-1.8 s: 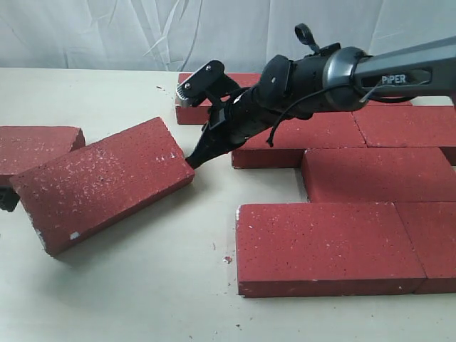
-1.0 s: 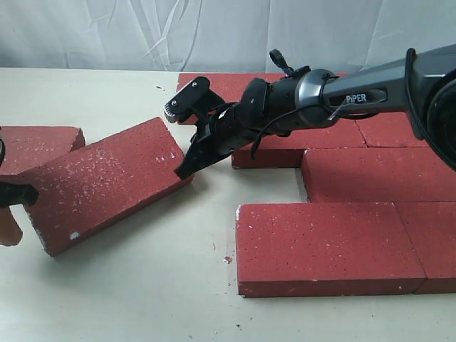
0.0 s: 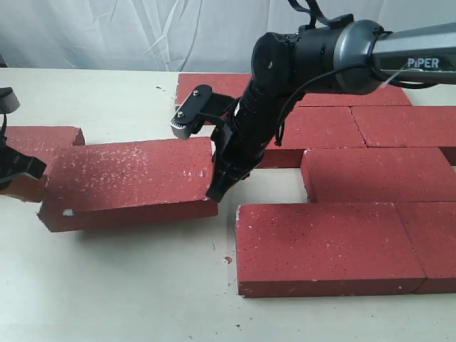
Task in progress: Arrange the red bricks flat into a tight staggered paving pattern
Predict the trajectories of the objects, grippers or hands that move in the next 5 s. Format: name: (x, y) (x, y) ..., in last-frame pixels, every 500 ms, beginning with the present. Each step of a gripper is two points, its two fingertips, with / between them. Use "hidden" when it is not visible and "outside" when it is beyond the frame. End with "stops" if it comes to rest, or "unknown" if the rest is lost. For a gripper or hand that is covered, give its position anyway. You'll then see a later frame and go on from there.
chipped red brick with white specks: (130, 184) (138, 188) (140, 189) (140, 189) (140, 189) (147, 187) (150, 190) (155, 194) (155, 194) (157, 191) (159, 189)
robot's left gripper: (42, 198)/(42, 198) (28, 190)/(28, 190) (39, 174)/(39, 174) (50, 197)/(50, 197) (55, 199)/(55, 199) (74, 192)/(75, 192) (79, 191)/(79, 191) (82, 195)/(82, 195) (76, 189)/(77, 189) (87, 189)/(87, 189) (92, 186)/(92, 186)
robot's right gripper: (215, 186)/(215, 186) (227, 171)/(227, 171) (223, 169)/(223, 169) (221, 159)/(221, 159) (220, 164)/(220, 164) (222, 169)/(222, 169) (227, 177)/(227, 177) (235, 179)/(235, 179) (242, 169)/(242, 169) (235, 153)/(236, 153) (208, 217)/(208, 217)

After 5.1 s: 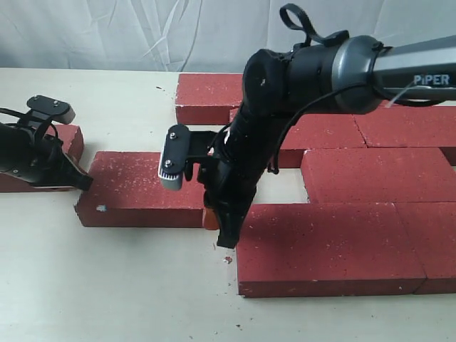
chipped red brick with white specks: (159, 189) (160, 189) (162, 188) (174, 190) (178, 189) (184, 189) (207, 187) (223, 186) (238, 185) stops
robot's left gripper: (92, 186)/(92, 186) (89, 187)/(90, 187) (91, 189)/(91, 189) (101, 189)/(101, 189) (104, 187)/(104, 187) (112, 190)/(112, 190) (135, 190)/(136, 190) (154, 189)/(154, 189) (167, 191)/(167, 191) (149, 183)/(149, 184) (63, 135)/(63, 135)
robot's right gripper: (206, 226)/(206, 226) (218, 219)/(218, 219) (224, 215)/(224, 215) (230, 188)/(230, 188) (260, 151)/(260, 151) (277, 129)/(277, 129) (277, 128)/(277, 128) (276, 128)/(276, 128) (276, 126)/(276, 126) (274, 126)/(274, 126) (269, 124)/(269, 124)

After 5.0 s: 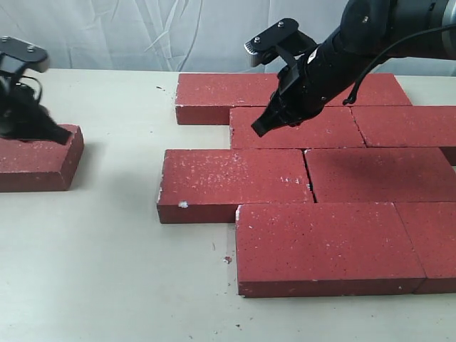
red brick: (6, 158) (6, 158) (6, 158) (35, 153) (65, 149) (78, 147) (81, 146) (83, 146) stops
robot's left gripper: (63, 135)/(63, 135) outside outside outside (42, 142)/(42, 142) (7, 112)/(8, 112) outside (2, 152)/(2, 152) (8, 154)/(8, 154) outside (12, 146)/(13, 146)
robot's right gripper: (269, 124)/(269, 124) (265, 123)/(265, 123) (264, 123)/(264, 123) (264, 121)/(264, 121) (264, 121)/(264, 121) (251, 122)/(251, 122) (201, 140)/(201, 140) (200, 140)/(200, 140) (199, 142)/(199, 142) (167, 118)/(167, 118) (163, 138)/(164, 138)

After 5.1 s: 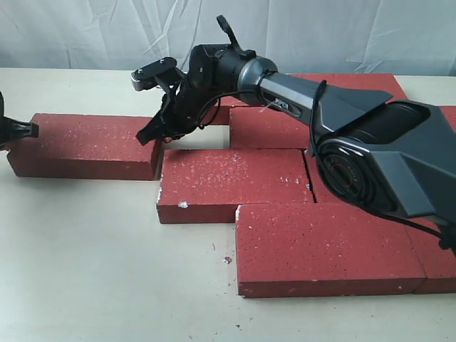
chipped red brick with white specks: (236, 185) (232, 185) (228, 185) stops
red brick: (86, 146) (91, 141) (95, 137) (100, 134) (106, 137) (112, 139) (115, 140) (115, 140) (115, 140) (115, 140) (125, 140)
robot's left gripper: (19, 145)/(20, 145) (30, 139)/(30, 139) (35, 139)/(35, 139) (34, 137)/(34, 137) (44, 139)/(44, 139) (43, 134)/(43, 134) (39, 127)/(39, 127) (45, 128)/(45, 128) (34, 126)/(34, 126) (46, 140)/(46, 140) (60, 139)/(61, 139)
robot's right gripper: (162, 139)/(162, 138) (167, 127)/(167, 127) (175, 130)/(175, 130) (172, 128)/(172, 128) (186, 129)/(187, 129) (208, 121)/(208, 121) (231, 109)/(231, 109) (260, 106)/(260, 106) (326, 113)/(326, 113) (322, 110)/(322, 110) (322, 111)/(322, 111)

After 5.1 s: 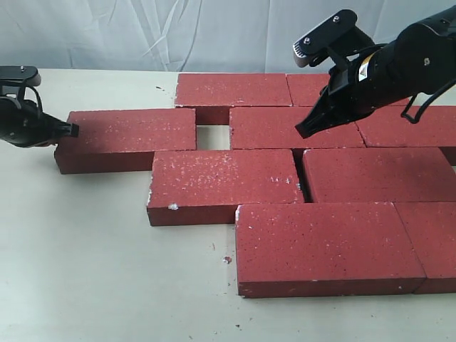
chipped red brick with white specks: (225, 186) (225, 186) (225, 186) (225, 186) (225, 186) (225, 186) (225, 186) (225, 186) (229, 186) (232, 185) (235, 185)
red brick: (128, 140) (152, 139) (156, 139) (159, 138) (163, 138) stops
robot's left gripper: (64, 139)/(64, 139) (88, 135)/(88, 135) (89, 135)/(89, 135) (100, 134)/(101, 134) (92, 131)/(92, 131) (79, 108)/(79, 108) (109, 179)/(109, 179) (129, 192)/(129, 192) (139, 190)/(139, 190) (157, 187)/(157, 187) (159, 189)/(159, 189)
robot's right gripper: (322, 111)/(322, 111) (321, 110)/(322, 110) (321, 110)/(322, 110) (321, 110)/(322, 110) (321, 110)/(322, 110) (321, 111)/(321, 111) (329, 130)/(329, 130) (329, 130)/(329, 130) (328, 127)/(328, 127) stops

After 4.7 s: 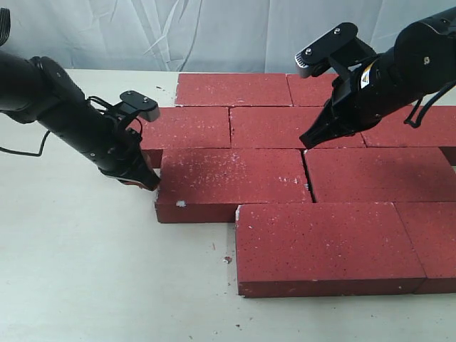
robot's left gripper: (158, 186)/(158, 186) (161, 189)/(161, 189) (162, 189)/(162, 189) (148, 191)/(148, 191) (132, 174)/(132, 174) (113, 118)/(113, 118) (48, 99)/(48, 99) (35, 56)/(35, 56) outside outside outside
robot's right gripper: (327, 126)/(327, 126) (326, 125)/(326, 125) (326, 124)/(326, 124) (326, 124)/(326, 124) (317, 115)/(317, 115) (314, 93)/(314, 93) (428, 84)/(428, 84) outside outside outside outside

